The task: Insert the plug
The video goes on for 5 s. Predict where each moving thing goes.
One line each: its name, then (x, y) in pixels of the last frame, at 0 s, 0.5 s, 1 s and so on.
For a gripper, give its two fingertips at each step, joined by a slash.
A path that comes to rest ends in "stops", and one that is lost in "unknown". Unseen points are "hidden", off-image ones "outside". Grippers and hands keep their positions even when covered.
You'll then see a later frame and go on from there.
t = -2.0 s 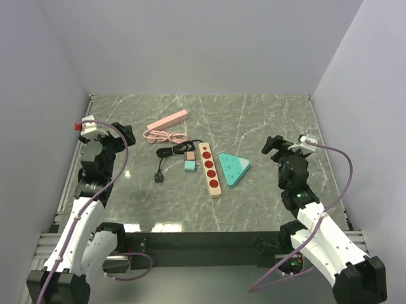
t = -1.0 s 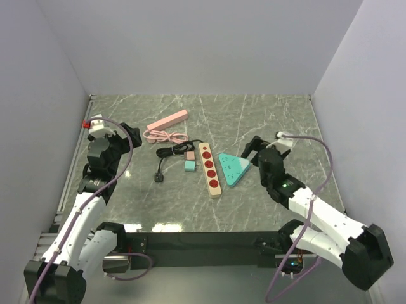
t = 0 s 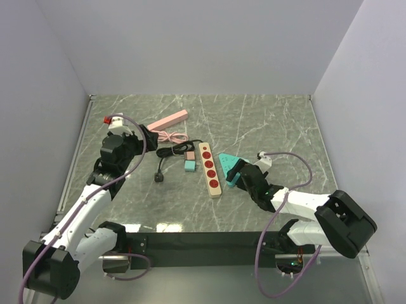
teal triangular power strip: (233, 168) (233, 168) (231, 167) (227, 165) (225, 155) (222, 152) (213, 166) (207, 168) (206, 171) stops
robot's left gripper: (137, 137)/(157, 133) (143, 137)/(163, 135) (147, 138)/(168, 137) (152, 137)/(172, 137) (163, 133)/(182, 139) (177, 139)/(190, 152) (187, 150)/(197, 163) (188, 152)/(196, 168) (191, 158)/(196, 175) (200, 171)/(201, 181) (203, 175)/(203, 181)
robot's right gripper: (229, 172)/(245, 179) (228, 171)/(244, 178) (230, 170)/(240, 175) (230, 170)/(235, 172) (230, 154)/(235, 155) (226, 155)/(231, 155) (219, 165)/(223, 164) (215, 164)/(218, 161) (216, 168)/(217, 164) (214, 168)/(215, 163) (214, 164)/(215, 159)

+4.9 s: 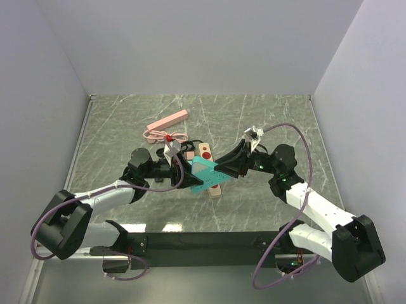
teal triangular power strip: (207, 174) (207, 163) (212, 151) (215, 148) (218, 149) (224, 157) (230, 166) (230, 173) (229, 178) stops
robot's left gripper: (203, 176)/(203, 182) (202, 168)/(203, 173) (205, 152)/(206, 155) (215, 155)/(217, 158) (214, 153)/(217, 157) (204, 161)/(212, 172) (176, 156)/(188, 164) (176, 160)/(188, 168) (179, 164)/(191, 172) (185, 169)/(197, 174) (190, 168)/(203, 173)
robot's right gripper: (214, 166)/(215, 161) (233, 144)/(241, 131) (224, 160)/(227, 146) (220, 157)/(220, 146) (217, 152)/(217, 150) (233, 144)/(233, 140) (237, 164)/(237, 161) (234, 178)/(233, 178) (232, 181)/(233, 182) stops

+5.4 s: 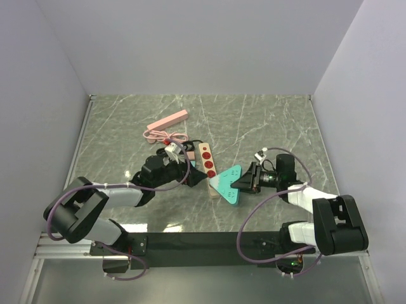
robot's left gripper: (195, 168)/(207, 175) (197, 171)/(208, 178) (199, 172)/(210, 180) (201, 175)/(211, 182) (204, 176)/(214, 183) (207, 179)/(216, 185) (209, 179)/(217, 185) (209, 178)/(215, 182) (210, 177)/(215, 180) (211, 178)/(215, 181) (209, 180)/(217, 185)
robot's right gripper: (231, 185)/(232, 187) (229, 182)/(230, 184) (227, 184)/(228, 186) (227, 183)/(228, 185) (226, 181)/(228, 183) (228, 180)/(229, 182) (228, 180)/(230, 182) (229, 180)/(231, 182) (229, 179)/(232, 181) (231, 175)/(234, 178) (230, 175)/(234, 178)

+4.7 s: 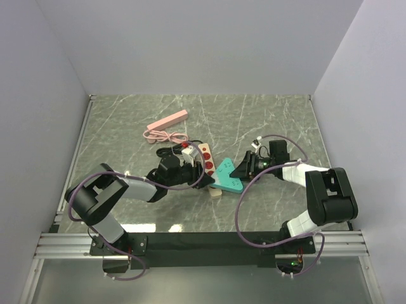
teal triangular power strip: (226, 177) (226, 177) (226, 177) (227, 177) (228, 178) (230, 179) (230, 179) (229, 179) (229, 178) (230, 178) (236, 179)
robot's left gripper: (210, 178)/(215, 181) (208, 182)/(217, 188) (202, 180)/(214, 185) (203, 180)/(215, 184) (208, 180)/(218, 183) (208, 180)/(218, 182) (209, 181)/(216, 182) (209, 182)/(215, 183) (204, 186)/(209, 186) (204, 186)/(209, 186) (199, 184)/(208, 185)
robot's right gripper: (230, 175)/(234, 178) (230, 175)/(234, 177) (230, 176)/(235, 178) (229, 176)/(235, 178) (229, 174)/(237, 177) (231, 177)/(242, 178) (225, 180)/(237, 179) (219, 176)/(223, 176) (212, 179)/(212, 179) (210, 180)/(210, 180) (219, 177)/(219, 177)

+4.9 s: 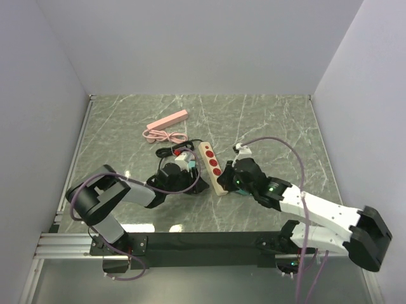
small teal plug adapter: (190, 166) (190, 166) hidden hidden hidden (190, 166) hidden hidden (199, 170) (210, 188) (212, 191)
robot's left gripper: (200, 184)/(208, 185) (197, 181)/(207, 183) (202, 176)/(213, 178) (204, 175)/(215, 177) (182, 161)/(197, 162) (174, 168)/(192, 169) (182, 165)/(197, 166) (186, 165)/(196, 166) (196, 169)/(204, 175) (209, 185)/(214, 194) (210, 186)/(215, 196)
robot's right gripper: (218, 179)/(218, 179) (227, 176)/(227, 175) (226, 179)/(226, 179) (225, 178)/(225, 178) (221, 164)/(229, 163) (217, 158)/(232, 156) (218, 158)/(232, 156) (218, 158)/(232, 156) (215, 167)/(226, 162) (211, 180)/(220, 175) (208, 188)/(214, 182)

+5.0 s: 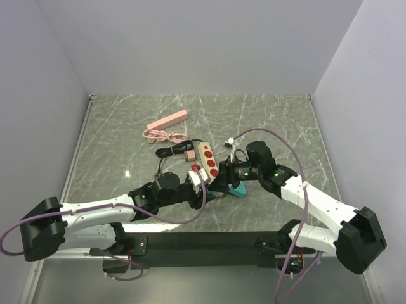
small teal plug adapter: (212, 191) (213, 188) (217, 182) (221, 172) (222, 173) (221, 174) (221, 175) (220, 176) (219, 180) (217, 193) (215, 203)
robot's left gripper: (210, 186)/(215, 196) (209, 184)/(215, 194) (204, 175)/(217, 195) (211, 172)/(219, 192) (220, 174)/(225, 189) (224, 175)/(226, 184) (225, 179)/(227, 187) (226, 180)/(227, 185) (223, 184)/(224, 190) (219, 197)/(219, 204) (216, 204)/(215, 211)
robot's right gripper: (208, 188)/(214, 182) (209, 188)/(212, 186) (214, 179)/(217, 176) (221, 171)/(223, 168) (222, 176)/(222, 169) (220, 176)/(220, 171) (221, 175)/(221, 170) (220, 177)/(220, 171) (218, 182)/(220, 171) (221, 186)/(226, 170) (216, 198)/(220, 183)

